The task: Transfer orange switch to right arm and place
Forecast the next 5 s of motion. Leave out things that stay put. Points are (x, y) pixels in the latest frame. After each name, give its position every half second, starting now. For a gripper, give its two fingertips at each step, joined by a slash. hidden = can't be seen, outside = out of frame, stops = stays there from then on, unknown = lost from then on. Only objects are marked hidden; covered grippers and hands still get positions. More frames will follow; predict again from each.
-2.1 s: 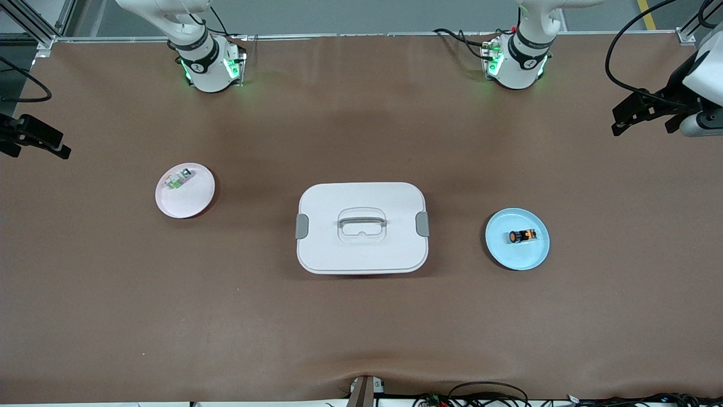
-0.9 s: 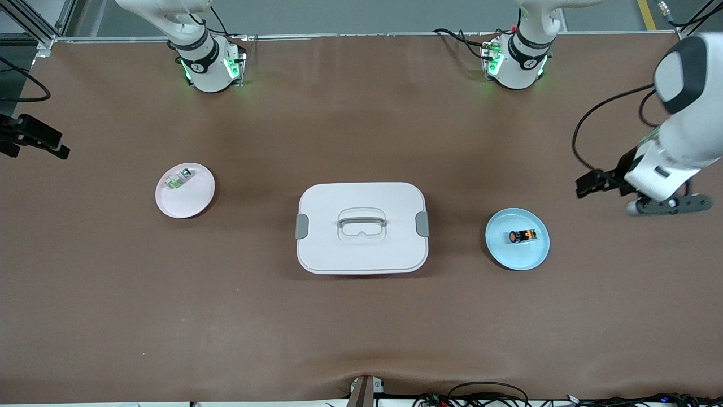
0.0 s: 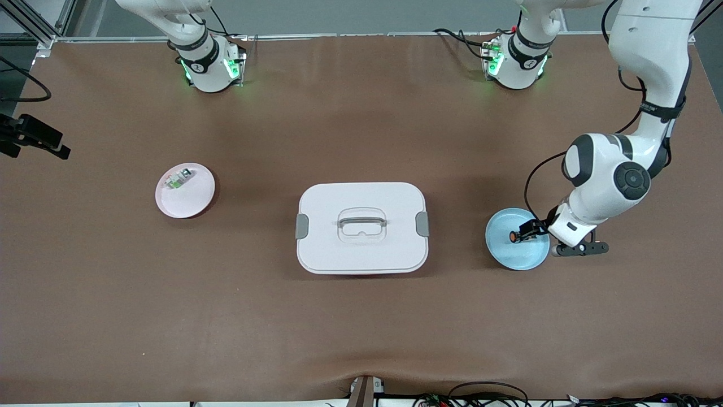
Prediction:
orange and black switch: (522, 236) (522, 236) (522, 236) (522, 236) (521, 234) (507, 227) (449, 210) (396, 192) (365, 178) (344, 167) (340, 164)
robot's left gripper: (525, 237)/(554, 235) (517, 238)/(546, 236) (509, 239)/(537, 238) (511, 238)/(532, 237) (516, 239)/(539, 239) (497, 234)/(523, 230) (439, 217)/(461, 203) (386, 200)/(399, 177) (357, 185)/(361, 157) (341, 173)/(345, 145) (336, 169)/(340, 142)
robot's right gripper: (20, 153)/(66, 155) (20, 153)/(67, 155) (20, 153)/(67, 154) (12, 150)/(58, 154) (18, 151)/(63, 153) (15, 149)/(60, 152) (24, 151)/(67, 155) (26, 154)/(70, 156) (40, 155)/(82, 155) (122, 157)/(150, 152) (185, 148)/(205, 141)

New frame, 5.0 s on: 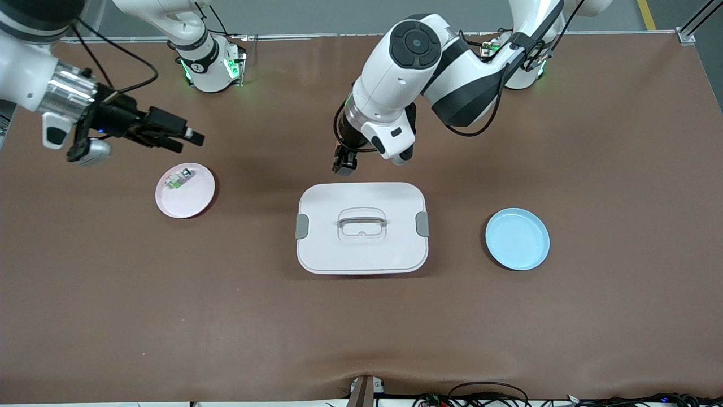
orange and black switch: (340, 164) (339, 164) (339, 165) (339, 165) (339, 165) (339, 166) (339, 166) (339, 167) (339, 167) (321, 166) (283, 164)
robot's left gripper: (337, 169)/(341, 142) (335, 169)/(339, 142) (335, 170)/(339, 143) (335, 171)/(339, 144) (334, 171)/(339, 144) (335, 171)/(339, 144) (335, 172)/(339, 145) (335, 172)/(339, 146) (338, 179)/(343, 143) (397, 200)/(406, 162) (480, 217)/(503, 185)
robot's right gripper: (183, 149)/(203, 142) (240, 147)/(259, 136) (280, 148)/(298, 136) (300, 161)/(319, 149) (320, 163)/(340, 151) (328, 158)/(348, 146) (333, 159)/(350, 149) (339, 158)/(349, 152) (340, 160)/(350, 154) (337, 162)/(347, 156) (309, 168)/(321, 161)

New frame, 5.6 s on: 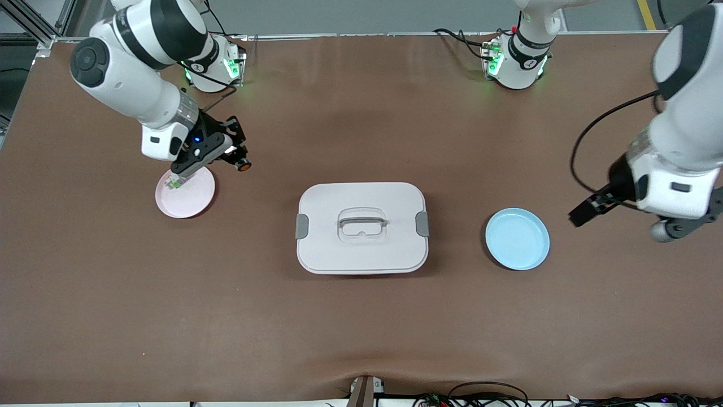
orange and black switch: (241, 162) (212, 162) (191, 169) (187, 174) (179, 176) (184, 179) (191, 182) (192, 186) (193, 193) stops
robot's left gripper: (573, 222)/(609, 199) (630, 199)/(676, 183) (643, 178)/(694, 169) (630, 151)/(678, 143) (627, 145)/(676, 138) (626, 144)/(675, 138) (622, 143)/(671, 138) (621, 143)/(669, 138) stops
robot's right gripper: (233, 160)/(246, 151) (200, 161)/(212, 149) (177, 172)/(186, 159) (179, 178)/(186, 166) (168, 182)/(174, 170) (182, 183)/(186, 172) (186, 188)/(190, 176) (188, 191)/(191, 179) (189, 198)/(193, 187) (185, 205)/(191, 185) (183, 208)/(190, 182)

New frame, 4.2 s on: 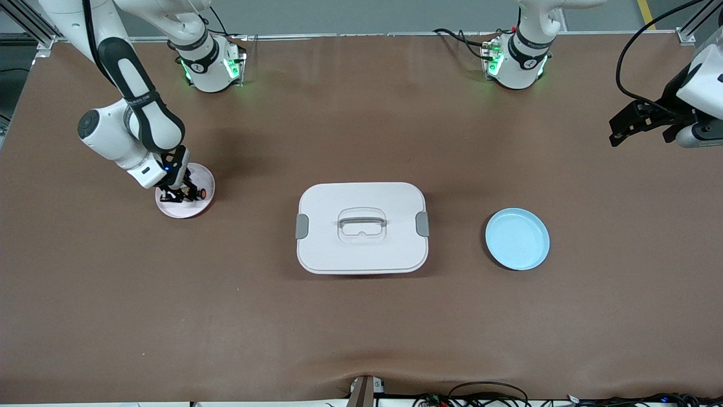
robot's right gripper: (189, 200)/(193, 188) (184, 207)/(192, 182) (180, 210)/(187, 183) (154, 206)/(159, 174) (114, 189)/(129, 157) (78, 168)/(108, 146) (77, 166)/(119, 155) (62, 161)/(107, 156) (23, 152)/(71, 151) (19, 151)/(66, 154) (15, 151)/(61, 153)

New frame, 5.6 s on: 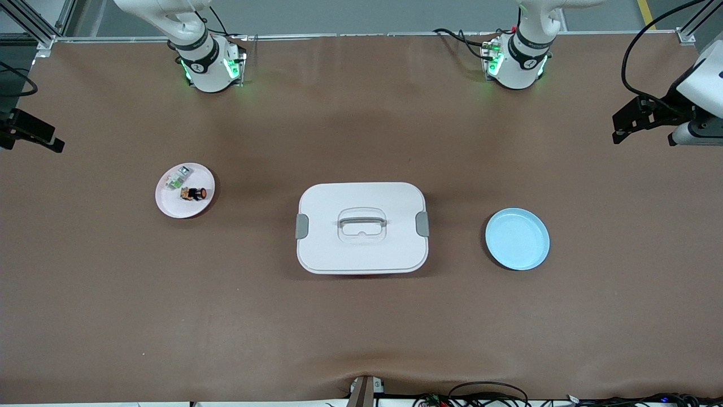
robot's left gripper: (616, 140)/(668, 142) (615, 142)/(666, 143) (620, 142)/(671, 143) (619, 142)/(670, 142) (620, 142)/(671, 142) (625, 143)/(676, 142) (629, 143)/(681, 141) stops

